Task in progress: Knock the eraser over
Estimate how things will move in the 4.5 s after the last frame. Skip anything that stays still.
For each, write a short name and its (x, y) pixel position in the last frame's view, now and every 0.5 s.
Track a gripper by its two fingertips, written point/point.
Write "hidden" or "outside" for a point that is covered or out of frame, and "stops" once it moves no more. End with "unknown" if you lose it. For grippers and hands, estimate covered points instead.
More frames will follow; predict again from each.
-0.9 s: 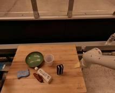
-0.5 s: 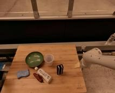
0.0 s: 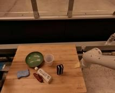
black and white striped eraser: (60, 69) (60, 69) (60, 69) (60, 69) (60, 69) (60, 69) (60, 69) (60, 67) (59, 64) (59, 64)
robot's right gripper: (75, 67)/(88, 68) (75, 67)/(88, 68) (75, 67)/(88, 68) (75, 69)/(88, 69) (74, 72)/(87, 70) (70, 73)/(82, 70) (64, 73)/(76, 69) (61, 70)/(73, 66) (62, 62)/(74, 58) (72, 57)/(85, 55)

